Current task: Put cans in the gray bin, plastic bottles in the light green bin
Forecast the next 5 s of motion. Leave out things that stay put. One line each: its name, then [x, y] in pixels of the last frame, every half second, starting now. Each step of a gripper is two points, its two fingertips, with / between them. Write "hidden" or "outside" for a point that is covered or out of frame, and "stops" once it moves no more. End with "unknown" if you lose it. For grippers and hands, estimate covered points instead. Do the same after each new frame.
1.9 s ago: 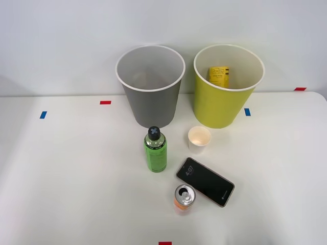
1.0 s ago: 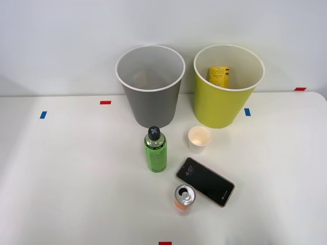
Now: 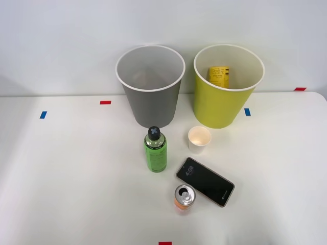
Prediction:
orange and pink drink can: [184, 200] [184, 200] [184, 200] [184, 200] [184, 200] [184, 200] [184, 200] [184, 200] [185, 199] [189, 199] [198, 186]
robot's right gripper: outside outside outside outside/[271, 242] [209, 242]/[245, 219] [187, 225]/[218, 200] [175, 214]/[205, 189] [167, 206]/[195, 180] [172, 200]/[187, 186] [180, 192]/[180, 191] [186, 181]/[187, 180]

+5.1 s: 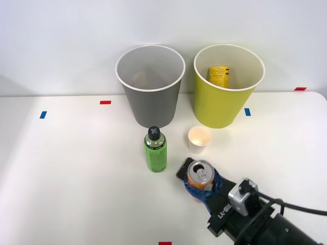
orange and pink drink can: [200, 181] [198, 135] [195, 89] [173, 57] [149, 42] [136, 39] [134, 47] [140, 79] hidden hidden hidden
robot's right gripper: [191, 172]/[191, 171] [197, 121]/[198, 120] [188, 76]/[188, 75] [165, 38]/[166, 38] [142, 29]/[142, 29] [130, 27]/[131, 27] [127, 31]/[127, 31] [118, 32]/[139, 23] [121, 36]/[152, 14] [144, 73]/[176, 47] [184, 120]/[219, 95]

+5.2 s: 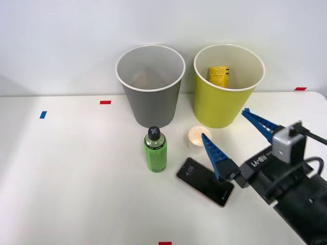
robot's right gripper: [206, 134]/[243, 114] [244, 153]/[283, 150] [245, 170]/[284, 170] [239, 174]/[277, 174] [237, 211]/[279, 206] [236, 243]/[279, 238] outside/[276, 243] stops

